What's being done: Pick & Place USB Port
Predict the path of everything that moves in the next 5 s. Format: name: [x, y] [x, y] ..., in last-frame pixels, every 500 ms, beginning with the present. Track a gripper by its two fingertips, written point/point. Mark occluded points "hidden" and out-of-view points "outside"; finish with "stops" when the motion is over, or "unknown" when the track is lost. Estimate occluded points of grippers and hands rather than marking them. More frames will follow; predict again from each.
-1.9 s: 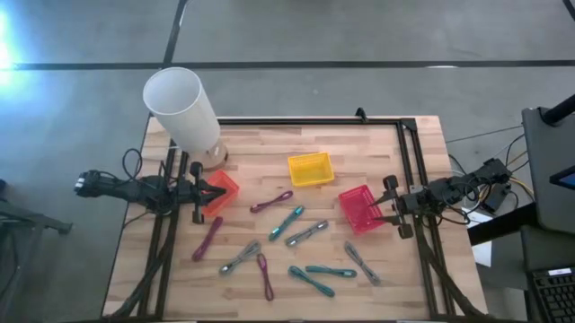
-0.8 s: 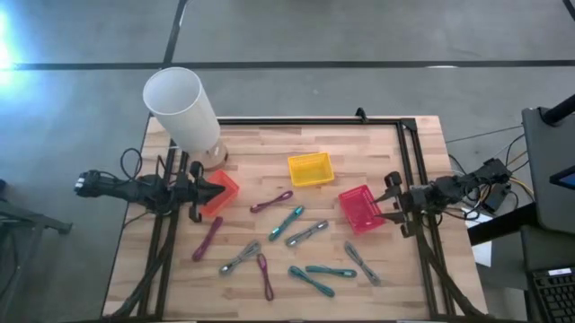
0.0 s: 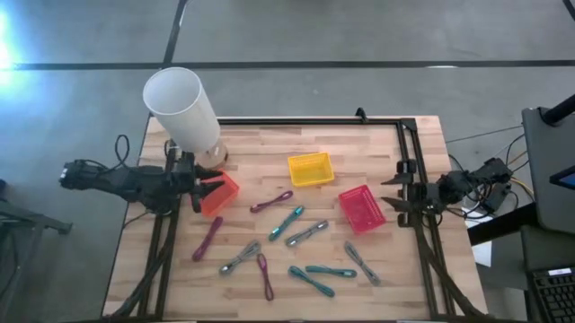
purple coiled USB cable: [208, 239] [208, 239] [208, 239] [208, 239] [208, 239] [206, 239] hidden hidden hidden [214, 191] [213, 193]
robot's left gripper: [226, 175]/[228, 184] [231, 190]/[234, 199] [226, 214]/[230, 221] [214, 236]/[219, 243] [210, 241]/[215, 248] [203, 238]/[210, 244] [213, 247]/[213, 247] [225, 210]/[226, 211] [217, 189]/[218, 190] [214, 192]/[215, 193] [210, 192]/[215, 194]
robot's right gripper: [381, 197]/[381, 185] [373, 194]/[373, 182] [359, 199]/[360, 186] [332, 201]/[334, 188] [315, 200]/[316, 189] [305, 199]/[305, 187] stops

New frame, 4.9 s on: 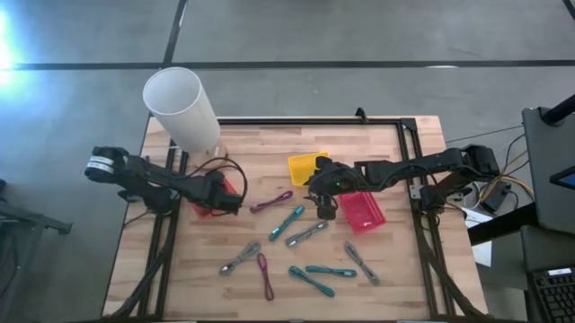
purple coiled USB cable: [271, 202] [271, 202] [271, 202] [271, 202] [272, 200] [274, 197] [260, 187] [240, 184] [223, 188] [218, 194] [216, 197]
robot's left gripper: [210, 192]/[215, 194] [217, 188]/[221, 192] [248, 184]/[252, 188] [269, 203]/[271, 210] [266, 199]/[269, 208] [267, 200]/[267, 201] [258, 193]/[258, 193] [229, 189]/[229, 189] [218, 194]/[218, 194] [214, 201]/[214, 201] [211, 203]/[216, 205]

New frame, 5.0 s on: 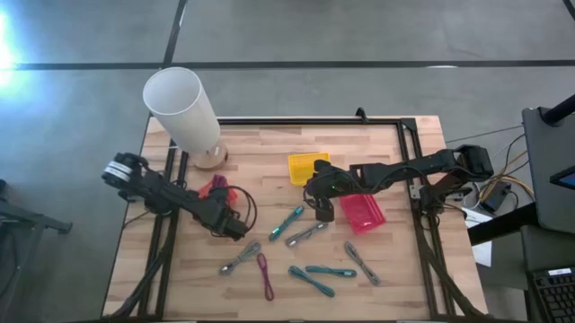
gray coiled USB cable: [240, 257] [240, 257] [240, 257] [240, 257] [240, 257] [244, 249] [257, 224] [270, 197] [296, 179] [308, 178] [310, 179]
robot's left gripper: [211, 203]/[216, 205] [217, 201]/[222, 204] [253, 217]/[255, 223] [247, 243]/[249, 248] [244, 255]/[246, 259] [253, 250]/[253, 252] [264, 221]/[264, 222] [274, 195]/[274, 195] [296, 180]/[296, 180] [306, 178]/[306, 178] [305, 174]/[305, 174]
robot's right gripper: [304, 200]/[303, 189] [303, 200]/[303, 189] [304, 200]/[303, 189] [303, 200]/[303, 189] [303, 200]/[303, 189] [303, 200]/[303, 189] [303, 199]/[302, 188] [318, 192]/[317, 181] [309, 183]/[308, 171] [298, 183]/[298, 171] [303, 179]/[302, 171]

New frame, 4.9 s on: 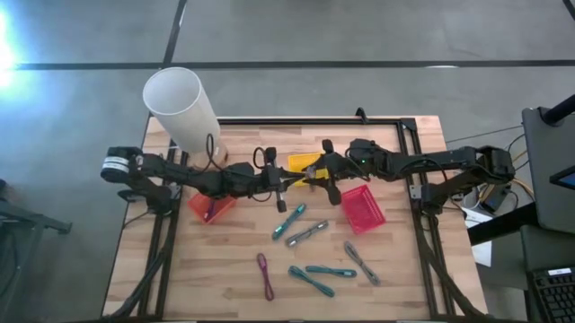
robot's left gripper: [305, 174]/[305, 174] [303, 174]/[303, 174] [302, 176]/[302, 176] [302, 176]/[302, 176] [302, 176]/[302, 176] [302, 176]/[302, 176] [298, 177]/[298, 177] [284, 179]/[284, 179] [279, 181]/[279, 181] stops
robot's right gripper: [302, 180]/[302, 171] [308, 165]/[308, 165] [312, 169]/[312, 169] [317, 188]/[317, 188] [315, 185]/[315, 185] [315, 169]/[315, 169] [314, 201]/[314, 201] [314, 203]/[314, 203] [312, 208]/[312, 208] stops

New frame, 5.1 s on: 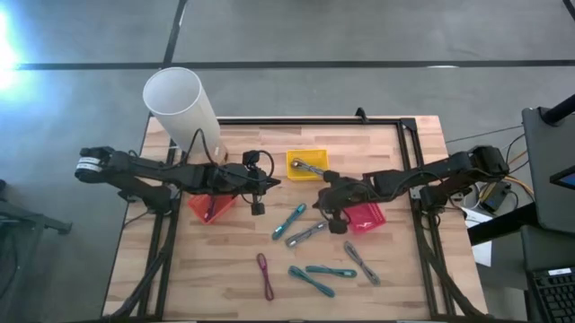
gray coiled USB cable: [306, 233] [306, 233] [306, 233] [306, 233] [307, 227] [317, 188] [313, 163] [311, 166] stops
robot's right gripper: [313, 207]/[313, 207] [312, 211]/[312, 207] [317, 229]/[314, 220] [315, 233]/[313, 225] [316, 228]/[316, 227] [329, 185]/[330, 183] [324, 170]/[325, 168] [317, 169]/[317, 168] [317, 173]/[318, 168] [323, 182]/[325, 174] [350, 235]/[352, 227]

